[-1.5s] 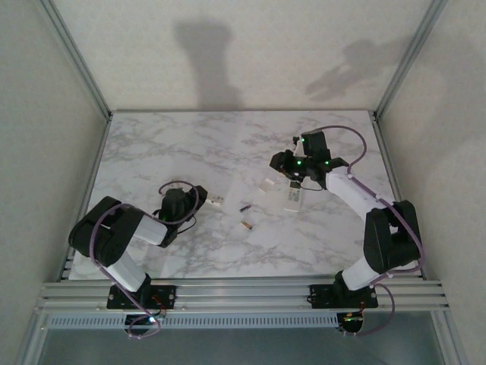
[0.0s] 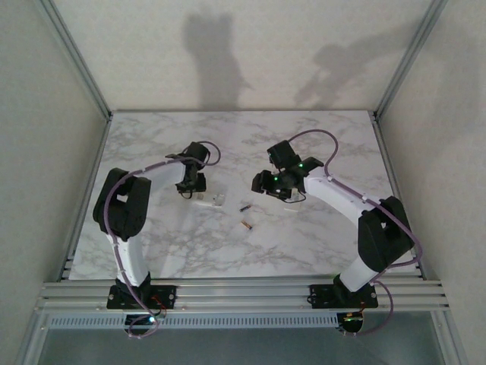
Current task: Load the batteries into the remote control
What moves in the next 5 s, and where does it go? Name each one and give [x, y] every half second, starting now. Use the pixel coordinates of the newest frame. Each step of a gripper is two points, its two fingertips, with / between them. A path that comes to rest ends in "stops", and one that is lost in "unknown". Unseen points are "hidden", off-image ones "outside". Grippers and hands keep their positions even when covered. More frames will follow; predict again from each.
black and copper battery: [245, 208] [245, 208] [245, 208] [245, 208] hidden hidden hidden hidden hidden hidden [217, 198]
robot's left gripper: [188, 188]/[198, 187] [185, 191]/[199, 189] [171, 170]/[195, 164] [164, 176]/[191, 171] [163, 180]/[190, 175] [162, 186]/[188, 180] [170, 202]/[194, 194] [179, 206]/[196, 200] [180, 205]/[196, 199] [180, 203]/[196, 198] [182, 201]/[197, 195]
robot's right gripper: [256, 189]/[269, 193] [254, 191]/[268, 194] [242, 200]/[255, 197] [245, 207]/[250, 196] [244, 213]/[247, 202] [246, 206]/[247, 204] [222, 185]/[223, 185] [217, 192]/[219, 192] [215, 197]/[219, 197] [216, 198]/[220, 198] [211, 195]/[217, 196]

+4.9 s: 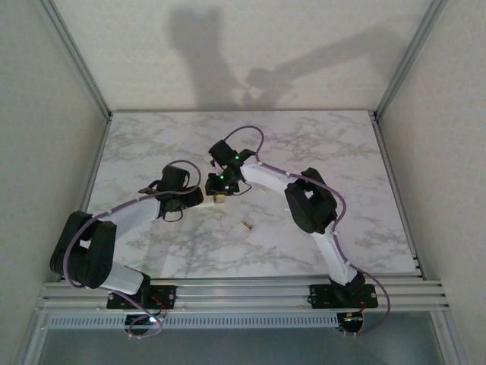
robot's left gripper: [182, 201]/[197, 196] [182, 200]/[197, 195] [182, 200]/[197, 195] [184, 200]/[199, 195] [188, 199]/[200, 194] [189, 198]/[199, 194] [189, 198]/[199, 194] [189, 198]/[199, 194] [189, 197]/[199, 194] [185, 194]/[200, 188] [175, 177]/[193, 171]
robot's right gripper: [210, 194]/[217, 194] [215, 197]/[217, 197] [216, 199]/[221, 199] [218, 199]/[222, 199] [218, 199]/[221, 199] [218, 199]/[221, 199] [214, 190]/[218, 190] [217, 190]/[219, 190] [217, 198]/[218, 198] [240, 201]/[245, 200] [251, 223]/[259, 220]

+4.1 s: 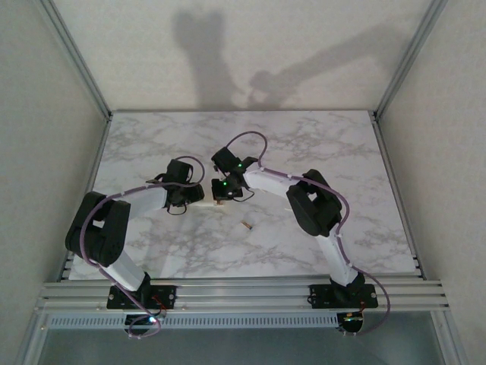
black and copper battery: [247, 224] [247, 224] [247, 224] [247, 224] [236, 210] [223, 193] [221, 195] stops
robot's left gripper: [189, 197]/[199, 194] [184, 188]/[199, 183] [173, 179]/[192, 172] [171, 182]/[192, 175] [171, 184]/[192, 176] [181, 196]/[201, 189] [181, 195]/[200, 188] [180, 194]/[200, 187] [180, 194]/[200, 187] [181, 194]/[198, 188] [186, 196]/[199, 192]
robot's right gripper: [217, 198]/[218, 198] [247, 207]/[253, 207] [249, 223]/[258, 220] [241, 225]/[250, 222] [238, 213]/[239, 213] [222, 186]/[222, 186] [220, 189]/[222, 189] stops

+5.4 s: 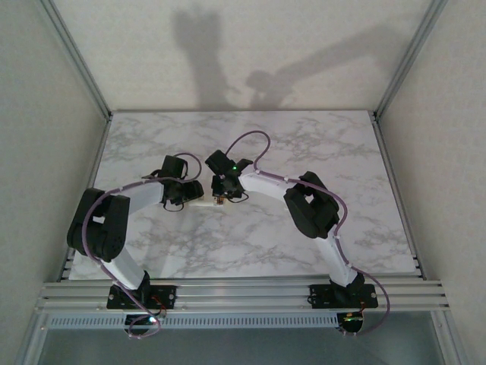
white battery cover: hidden hidden hidden hidden hidden hidden hidden hidden [264, 181] [258, 171] [253, 162]
robot's left gripper: [188, 197]/[200, 193] [188, 197]/[199, 193] [189, 197]/[199, 192] [189, 197]/[199, 192] [189, 197]/[199, 192] [189, 197]/[199, 192] [187, 199]/[201, 193] [171, 183]/[194, 174] [164, 182]/[187, 174] [163, 183]/[187, 176] [166, 165]/[191, 170]
robot's right gripper: [220, 193]/[223, 193] [220, 194]/[225, 195] [219, 192]/[225, 193] [221, 191]/[224, 191] [222, 194]/[225, 194] [221, 198]/[224, 198] [220, 201]/[225, 201] [245, 173]/[258, 173] [264, 177]/[273, 178] [260, 182]/[263, 183] [248, 166]/[248, 167]

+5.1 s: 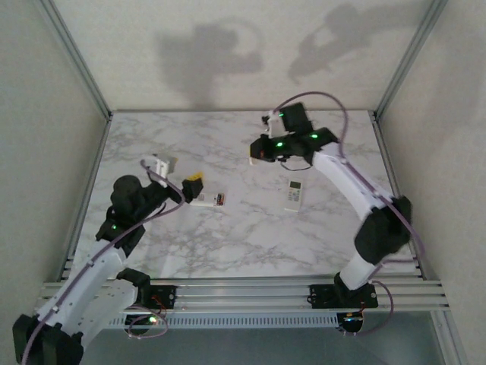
white battery cover: [251, 160] [253, 163] [252, 169] [251, 175] [250, 182] hidden hidden hidden hidden [240, 230] [239, 226]
robot's left gripper: [177, 159]/[201, 172] [240, 140]/[250, 171] [255, 150]/[258, 168] [258, 152]/[261, 169] [247, 162]/[251, 178] [238, 208]/[239, 221] [240, 205]/[240, 225] [217, 147]/[234, 172] [170, 181]/[192, 174] [165, 185]/[187, 175] [165, 186]/[187, 177]
robot's right gripper: [250, 155]/[250, 155] [252, 157]/[252, 157] [250, 156]/[250, 156] [250, 159]/[250, 159] [285, 150]/[296, 154] [304, 159]/[317, 167] [304, 165]/[317, 173] [268, 178]/[292, 172] [241, 223]/[254, 202] [240, 225]/[250, 206] [240, 221]/[246, 209]

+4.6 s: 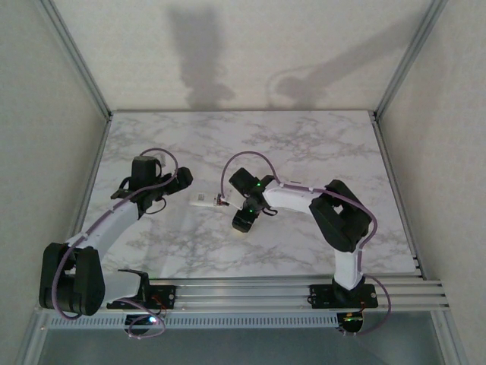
white battery cover: [240, 230] [238, 225] [224, 208] [221, 207] [221, 205] [220, 202] [220, 200] [220, 200] hidden hidden hidden
robot's left gripper: [165, 184]/[187, 175] [165, 189]/[187, 179] [170, 200]/[191, 190] [171, 200]/[193, 192] [171, 202]/[193, 193] [173, 202]/[194, 194] [181, 204]/[197, 197] [182, 203]/[194, 198] [185, 202]/[196, 198] stops
robot's right gripper: [240, 225]/[249, 207] [238, 220]/[243, 208] [220, 204]/[223, 190] [219, 204]/[221, 190] [219, 206]/[221, 191] [220, 198]/[227, 182] [225, 186]/[238, 188] [220, 199]/[231, 201] [221, 209]/[230, 209] [220, 204]/[233, 205] [220, 200]/[230, 202]

